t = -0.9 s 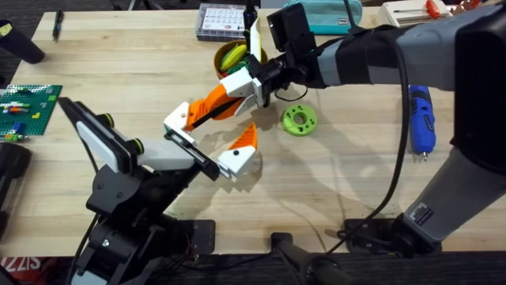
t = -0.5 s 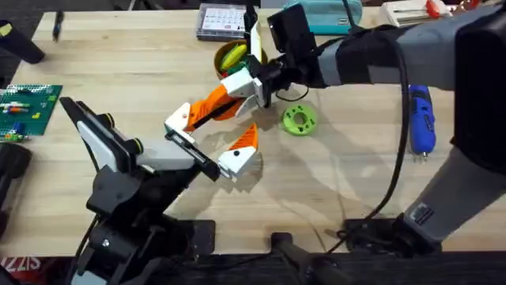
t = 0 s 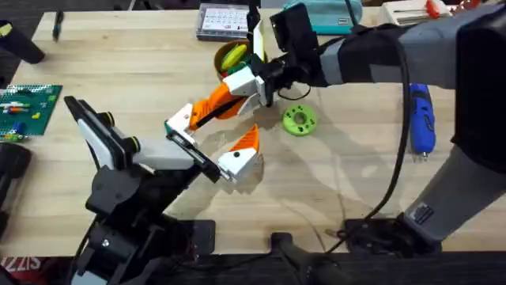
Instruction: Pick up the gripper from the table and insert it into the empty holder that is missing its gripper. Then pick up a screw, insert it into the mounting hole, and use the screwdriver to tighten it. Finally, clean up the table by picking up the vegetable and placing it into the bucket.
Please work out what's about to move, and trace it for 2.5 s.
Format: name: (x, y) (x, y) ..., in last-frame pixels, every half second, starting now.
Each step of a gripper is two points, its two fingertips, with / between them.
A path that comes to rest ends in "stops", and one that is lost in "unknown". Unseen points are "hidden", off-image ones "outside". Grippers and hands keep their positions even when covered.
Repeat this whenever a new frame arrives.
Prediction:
orange gripper finger: (202, 112) (208, 116) (212, 118) (215, 120) (221, 123) (227, 126)
left gripper: (218, 96)/(257, 123) (225, 98)/(261, 130) (230, 103)/(265, 139) (236, 106)/(268, 143) (242, 111)/(272, 153) (249, 117)/(276, 162)
right gripper: (195, 121)/(202, 123) (197, 123)/(204, 125) (199, 125)/(207, 127) (202, 126)/(210, 127) (208, 112)/(217, 124) (213, 99)/(223, 122)

